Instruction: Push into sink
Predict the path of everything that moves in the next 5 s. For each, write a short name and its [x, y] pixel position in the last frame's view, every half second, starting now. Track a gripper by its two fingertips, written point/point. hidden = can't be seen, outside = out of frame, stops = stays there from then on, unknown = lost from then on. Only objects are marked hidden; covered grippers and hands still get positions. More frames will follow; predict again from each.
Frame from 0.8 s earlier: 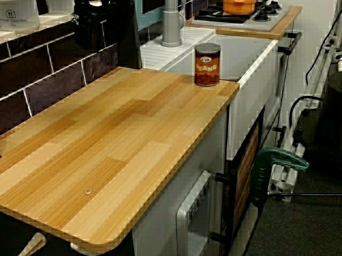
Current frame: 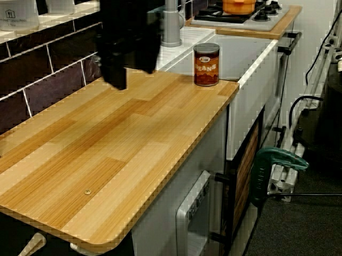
black robot gripper: [121, 89]/[150, 73] [156, 89]/[188, 81] [191, 90]/[226, 88] [198, 77]/[231, 78] [200, 68]/[232, 70] [196, 65]/[228, 67] [193, 62]/[223, 64] [189, 61]/[218, 63] [186, 60]/[213, 61] stops

